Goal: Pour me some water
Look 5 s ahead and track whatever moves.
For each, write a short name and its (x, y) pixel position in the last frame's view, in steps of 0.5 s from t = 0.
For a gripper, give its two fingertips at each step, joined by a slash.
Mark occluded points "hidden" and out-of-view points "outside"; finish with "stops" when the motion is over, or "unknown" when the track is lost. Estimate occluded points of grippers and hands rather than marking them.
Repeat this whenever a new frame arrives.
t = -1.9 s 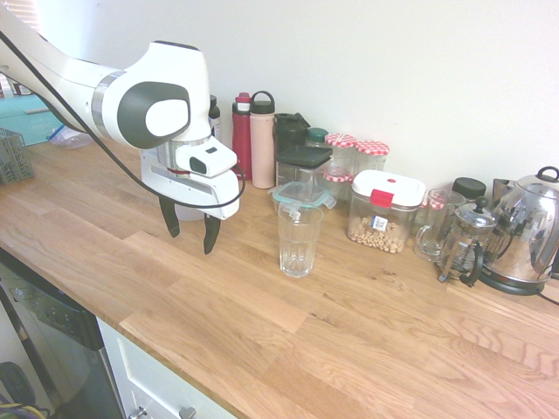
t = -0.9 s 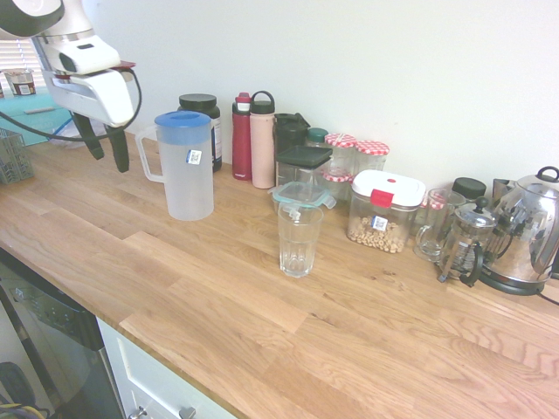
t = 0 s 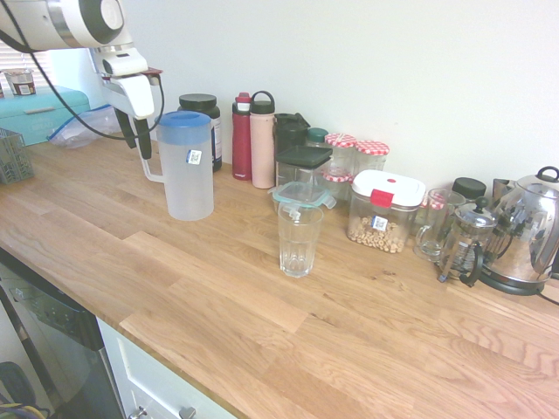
translucent pitcher with blue lid: (183, 166) (188, 165) (188, 165) (191, 164) (191, 160) (189, 157) (214, 138) (253, 135) (315, 164) (376, 193) (401, 213)
gripper: (150, 152)/(136, 143) (174, 159)/(161, 148) (169, 160)/(156, 149) (172, 160)/(163, 155) (170, 160)/(167, 158) (170, 153)/(166, 151) (187, 129)/(182, 128) (249, 110)/(241, 109) (354, 127)/(345, 127) (414, 153)/(405, 153) (434, 175)/(425, 175)

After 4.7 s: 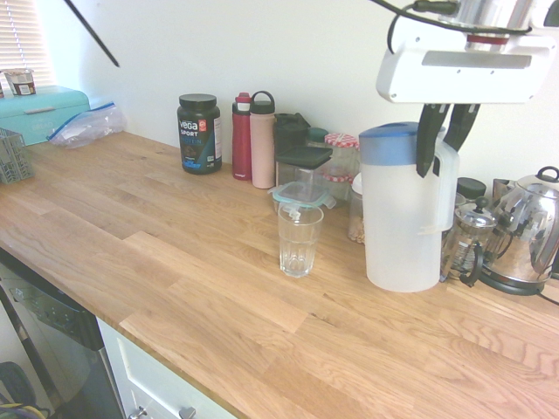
translucent pitcher with blue lid: (405, 207) (398, 217) (390, 228) (381, 242) (374, 250) (371, 253) (370, 253) (331, 200) (285, 138) (243, 93) (223, 109)
gripper: (432, 168)/(423, 169) (426, 177)/(419, 177) (420, 174)/(413, 176) (398, 186)/(392, 189) (377, 187)/(371, 191) (376, 190)/(370, 194) (373, 191)/(368, 195) (372, 164)/(365, 168) (336, 78)/(327, 80) (251, 55)/(243, 55) (218, 87)/(211, 86)

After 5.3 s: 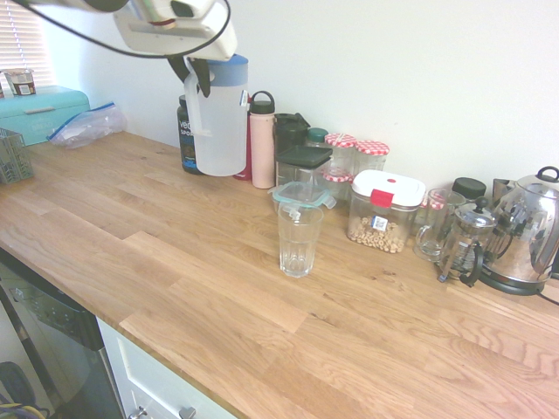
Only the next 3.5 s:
translucent pitcher with blue lid: (218, 114) (202, 158) (192, 159) (185, 157) (184, 161) (182, 166) (179, 168) (177, 168)
gripper: (201, 95)/(195, 94) (179, 141)/(174, 140) (176, 135)/(171, 134) (166, 138)/(161, 137) (166, 142)/(161, 141) (167, 140)/(158, 138) (170, 146)/(149, 141) (160, 155)/(129, 148)

